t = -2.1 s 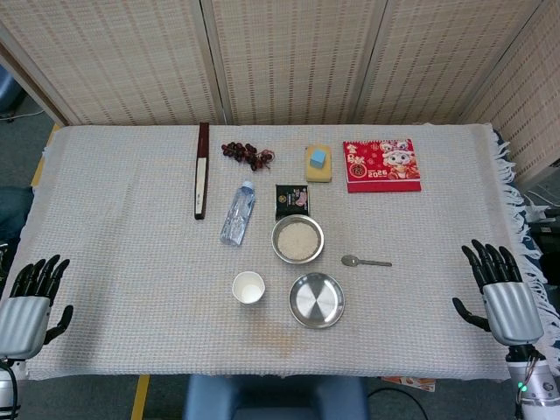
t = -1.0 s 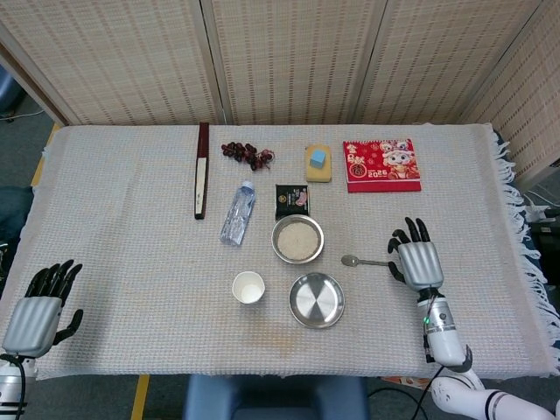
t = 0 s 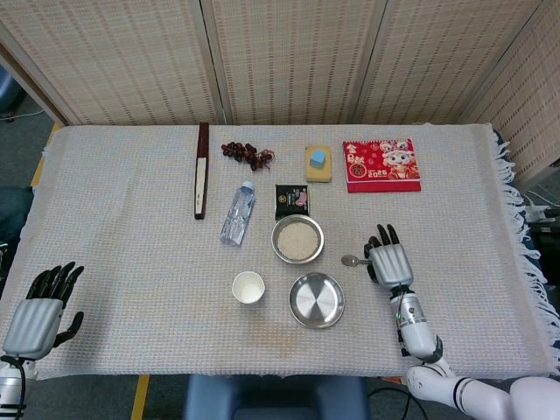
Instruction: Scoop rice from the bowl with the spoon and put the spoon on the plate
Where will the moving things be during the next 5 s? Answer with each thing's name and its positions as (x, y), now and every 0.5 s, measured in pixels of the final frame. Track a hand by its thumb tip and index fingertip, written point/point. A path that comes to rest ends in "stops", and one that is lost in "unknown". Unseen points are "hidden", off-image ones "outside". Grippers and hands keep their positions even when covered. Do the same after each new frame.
metal spoon: (366, 262) (366, 262) (366, 262) (366, 263) (365, 262) (366, 259) (358, 244) (339, 231) (322, 229) (314, 236) (314, 241)
right robot hand: (368, 265)/(366, 255) (368, 265)/(366, 256) (367, 266)/(366, 259) (367, 266)/(366, 259) (367, 264)/(365, 256) (368, 262)/(366, 253) (361, 248)/(358, 236) (336, 235)/(332, 222) (312, 234)/(309, 221) (304, 240)/(301, 228) (310, 244)/(306, 231)

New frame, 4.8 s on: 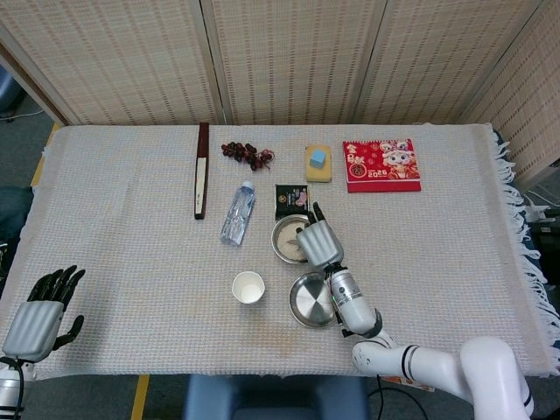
metal spoon: (311, 240) (319, 242) (305, 247) (286, 258) (267, 273) (265, 276) (264, 275) (274, 269) (302, 275) (319, 294) (318, 299)
right robot hand: (302, 243)/(298, 231) (321, 245)/(318, 230) (310, 250)/(305, 234) (292, 261)/(285, 244) (268, 276)/(259, 261) (260, 279)/(249, 272) (264, 277)/(249, 275) (274, 272)/(260, 269) (300, 278)/(290, 268) (319, 296)/(310, 282) (345, 296)/(330, 266)

